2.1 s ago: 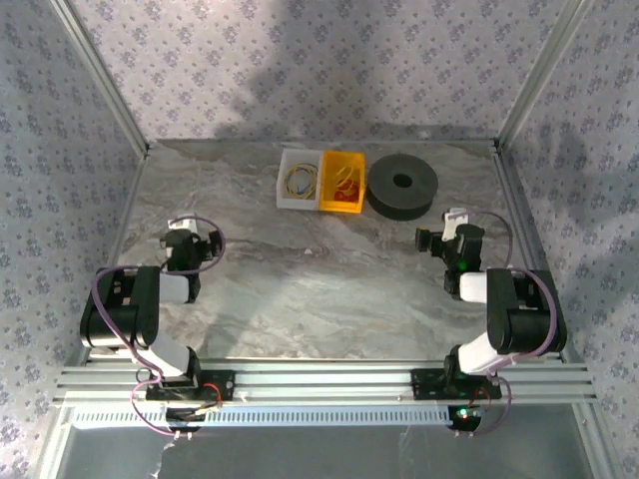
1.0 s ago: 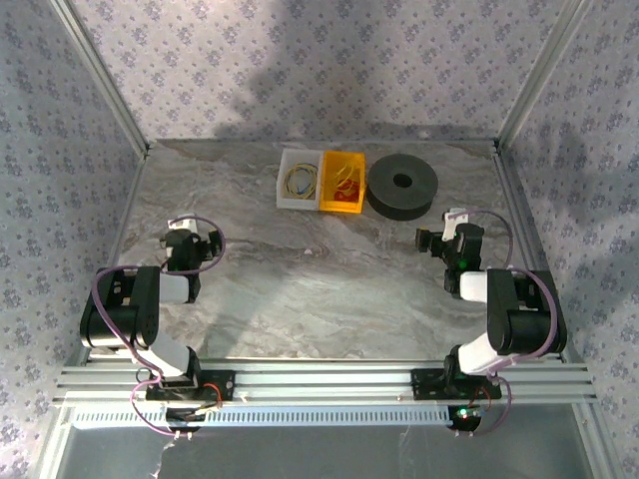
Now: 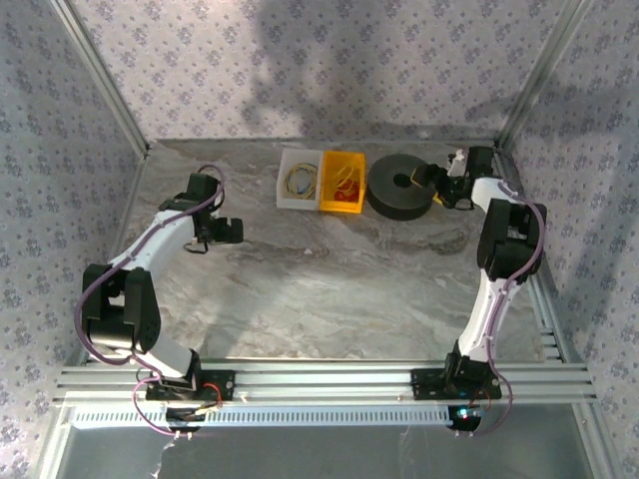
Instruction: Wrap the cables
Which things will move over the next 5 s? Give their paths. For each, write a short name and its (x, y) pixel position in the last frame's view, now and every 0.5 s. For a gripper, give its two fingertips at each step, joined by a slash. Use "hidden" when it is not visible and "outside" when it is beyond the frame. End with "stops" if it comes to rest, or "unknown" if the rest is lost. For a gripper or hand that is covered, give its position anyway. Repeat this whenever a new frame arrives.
dark grey spool: (401, 187) (379, 214) (356, 241) (332, 263) (316, 271) (315, 278) stops
robot's right gripper: (413, 178)/(430, 193) (423, 169)/(424, 170) (411, 192)/(412, 193) (346, 245)/(346, 245) (329, 255)/(330, 255) (338, 254)/(359, 251) (335, 172)/(361, 166) (332, 161)/(349, 160) (331, 163)/(343, 163) (331, 173)/(341, 173) (338, 168)/(338, 168)

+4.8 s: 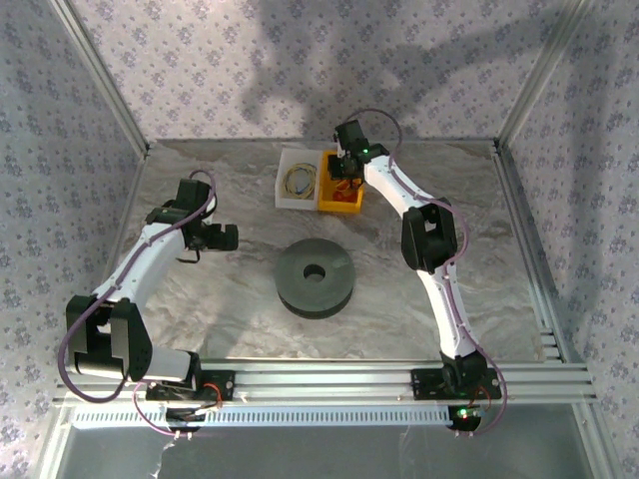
yellow cable: (345, 179) (345, 176) (341, 160) (334, 156) (305, 163) (295, 156) (286, 154) (280, 151) (316, 153) (319, 174) (281, 181)
robot's left gripper: (193, 242)/(229, 241) (193, 243)/(229, 242) (192, 242)/(229, 241) (230, 214)/(259, 215) (267, 191)/(285, 193) (276, 181)/(290, 182) (278, 177)/(286, 177) (269, 172)/(269, 172) (217, 179)/(217, 179) (161, 180)/(162, 180) (88, 178)/(89, 177)
robot's right gripper: (335, 170)/(339, 169) (337, 164)/(337, 164) (334, 132)/(335, 132) (336, 137)/(337, 137) (320, 139)/(320, 139) (308, 135)/(308, 135) (302, 137)/(303, 137) (303, 138)/(303, 138) (425, 125)/(425, 125) (502, 169)/(502, 169) (497, 186)/(497, 187)

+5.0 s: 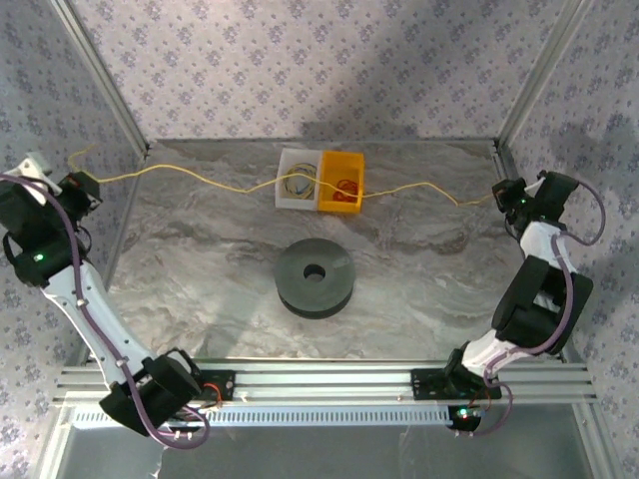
yellow cable: (281, 181) (138, 142) (206, 117) (264, 99) (277, 110) (279, 109) (277, 105) (279, 99) (280, 95) (260, 129) (252, 151)
robot's left gripper: (87, 177)/(88, 177) (16, 172)/(17, 171) (108, 139)/(108, 139) (130, 76)/(130, 76) (142, 57)/(143, 57) (145, 53)/(146, 53) (154, 49)/(155, 49) (150, 41)/(151, 41) (149, 36)/(150, 36) (98, 74)/(98, 73) (76, 123)/(76, 122)
robot's right gripper: (496, 186)/(497, 187) (506, 202)/(506, 202) (447, 156)/(453, 166) (395, 147)/(410, 166) (368, 154)/(374, 178) (331, 149)/(334, 172) (329, 180)/(346, 190) (337, 203)/(364, 197) (351, 200)/(353, 199) (421, 199)/(422, 199) (435, 199)/(436, 199)

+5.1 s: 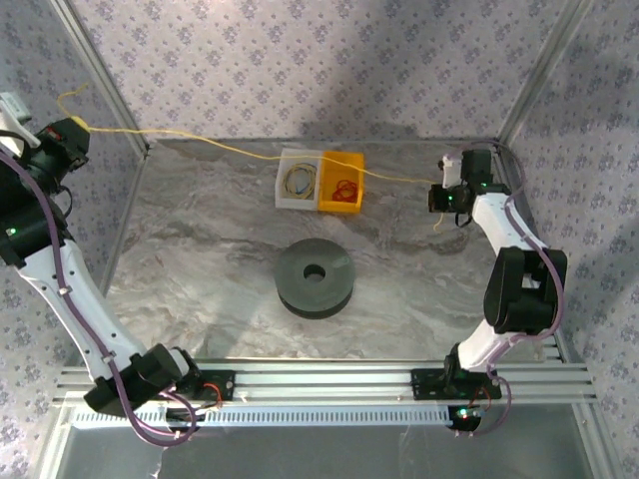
yellow cable: (252, 155) (290, 170) (298, 170) (302, 172) (312, 183) (322, 193) (331, 198) (338, 201) (345, 204) (347, 204) (351, 206)
robot's left gripper: (77, 123)/(77, 122) (174, 150)/(175, 150) (183, 147)/(183, 147) (181, 147)/(181, 147) (181, 152)/(182, 152) (178, 155)/(178, 155) (136, 187)/(172, 179) (246, 248)/(269, 245) (271, 271)/(295, 268) (284, 260)/(297, 258) (295, 255)/(295, 254)
robot's right gripper: (432, 199)/(433, 199) (429, 212)/(442, 210) (407, 181)/(441, 173) (271, 165)/(293, 137) (232, 179)/(240, 157) (241, 167)/(241, 167) (254, 166)/(254, 165) (261, 161)/(261, 161) (261, 165)/(262, 164) (263, 169)/(263, 168) (269, 172)/(269, 171)

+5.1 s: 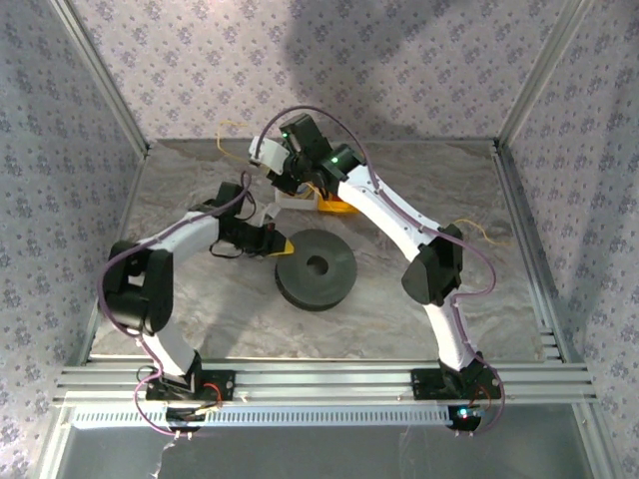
dark grey spool: (316, 269) (238, 238) (223, 232) (221, 229) stops
yellow cable: (351, 207) (352, 208) (352, 208) (354, 214) (355, 232) (349, 254) (351, 256) (353, 258) stops
robot's left gripper: (288, 251)/(289, 250) (237, 223)/(237, 223) (227, 217)/(228, 217) (210, 199)/(226, 201) (149, 201)/(181, 199) (161, 217)/(191, 213) (171, 217)/(200, 212) (183, 221)/(202, 218) (191, 225)/(207, 222) (197, 228)/(209, 226) (203, 232)/(208, 231)
robot's right gripper: (271, 172)/(271, 171) (269, 172)/(269, 172) (268, 174)/(268, 173) (267, 185)/(267, 184) (269, 225)/(269, 225) (262, 264)/(262, 264) (255, 265)/(255, 265) stops

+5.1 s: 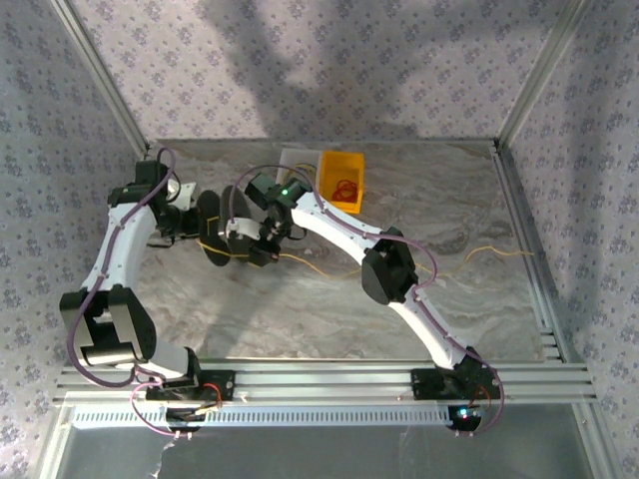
dark grey spool: (225, 226) (229, 224) (218, 191) (216, 177) (206, 142) (226, 143) (249, 183) (266, 200) (266, 205) (251, 208) (251, 208)
yellow cable: (357, 260) (354, 261) (339, 260) (327, 257) (332, 263) (333, 227) (339, 198) (338, 230) (313, 250) (313, 244) (313, 243)
robot's left gripper: (203, 232)/(206, 232) (205, 232)/(206, 231) (193, 201)/(195, 200) (190, 188)/(192, 187) (176, 161)/(178, 161) (191, 166)/(193, 166) (218, 201)/(220, 202) (236, 213)/(237, 214) (239, 214)/(240, 215) (221, 219)/(223, 219) (224, 218)/(226, 218)
robot's right gripper: (253, 265)/(253, 264) (254, 270)/(256, 261) (274, 269)/(281, 248) (283, 253)/(290, 223) (309, 263)/(309, 263) (311, 211)/(311, 211) (318, 143)/(318, 142) (312, 160)/(312, 160) (291, 170)/(292, 170) (317, 178)/(339, 171) (319, 282)/(339, 271)

